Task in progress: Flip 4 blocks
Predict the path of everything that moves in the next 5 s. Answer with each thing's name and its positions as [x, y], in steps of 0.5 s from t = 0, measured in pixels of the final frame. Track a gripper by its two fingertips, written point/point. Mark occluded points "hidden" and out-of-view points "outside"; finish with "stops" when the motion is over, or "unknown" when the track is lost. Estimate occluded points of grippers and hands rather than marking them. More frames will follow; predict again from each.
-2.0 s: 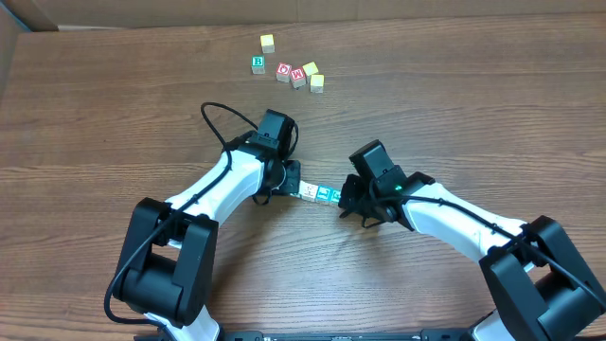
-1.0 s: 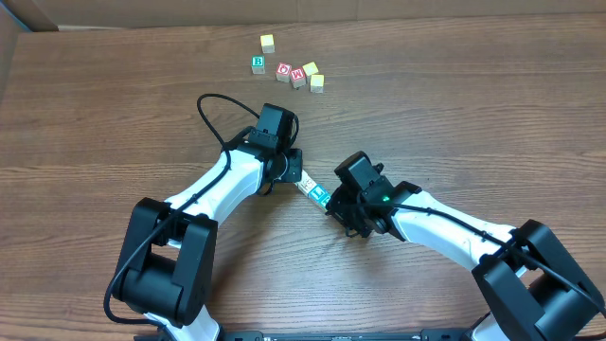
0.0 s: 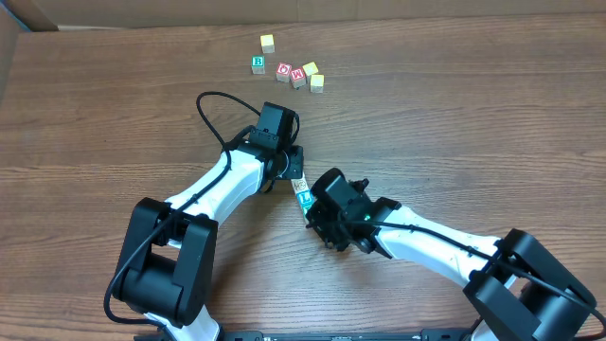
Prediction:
robot's left gripper: [290, 164]/[290, 164] [290, 164]/[290, 164] [291, 160]/[291, 160] [292, 159]/[292, 159] [292, 160]/[292, 160] [294, 160]/[294, 160] [295, 160]/[295, 160] [294, 151]/[294, 151] [210, 142]/[244, 131] [197, 148]/[240, 132] [197, 148]/[240, 132]
robot's right gripper: [314, 221]/[315, 222] [305, 224]/[307, 227] [315, 230]/[315, 230] [317, 228]/[317, 228] [312, 227]/[312, 227] [306, 224]/[306, 224] [298, 226]/[298, 226] [293, 223]/[293, 223] [349, 185]/[367, 191] [377, 173]/[420, 170] [377, 173]/[420, 168]

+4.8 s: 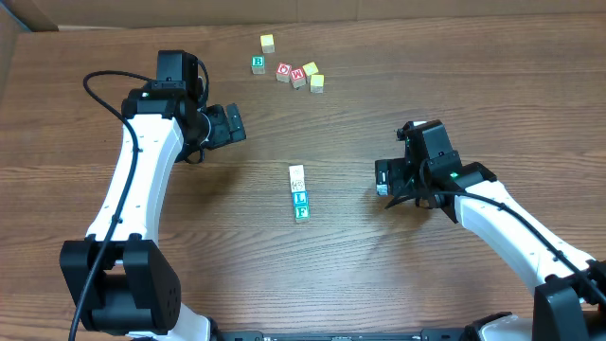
robot's right gripper: [377, 174]/[420, 168] [377, 173]/[420, 168] [377, 173]/[420, 168] [377, 173]/[420, 168] [377, 173]/[420, 168] [377, 173]/[420, 168] [377, 173]/[420, 167] [391, 146]/[440, 138] [469, 168]/[531, 158] [488, 194]/[551, 188] [476, 194]/[537, 178]

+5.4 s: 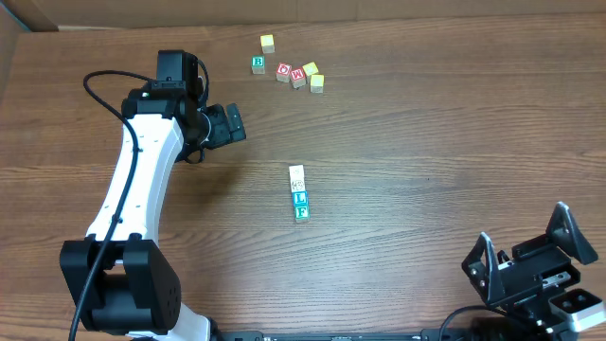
robot's left gripper: [197, 148]/[240, 132] [197, 148]/[240, 132] [197, 148]/[240, 132] [197, 148]/[240, 132] [197, 148]/[240, 132] [197, 148]/[240, 132] [197, 148]/[240, 132] [170, 129]/[220, 111] [146, 149]/[202, 132] [166, 215]/[218, 198] [182, 235]/[230, 219]
robot's right gripper: [488, 232]/[562, 205] [449, 191]/[501, 176] [443, 194]/[493, 187] stops

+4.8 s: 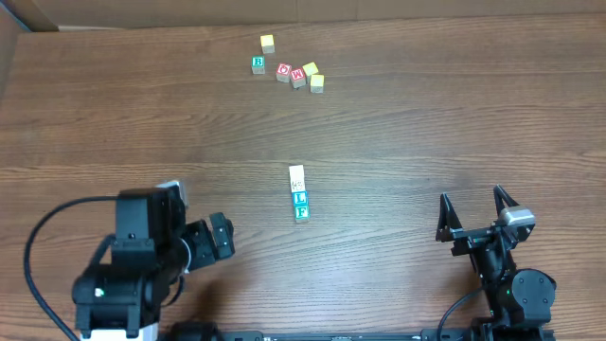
robot's left gripper: [178, 244]/[228, 228] [178, 181]/[223, 168] [158, 157]/[206, 160] [162, 181]/[206, 182] [174, 195]/[217, 188] [178, 202]/[227, 199] stops

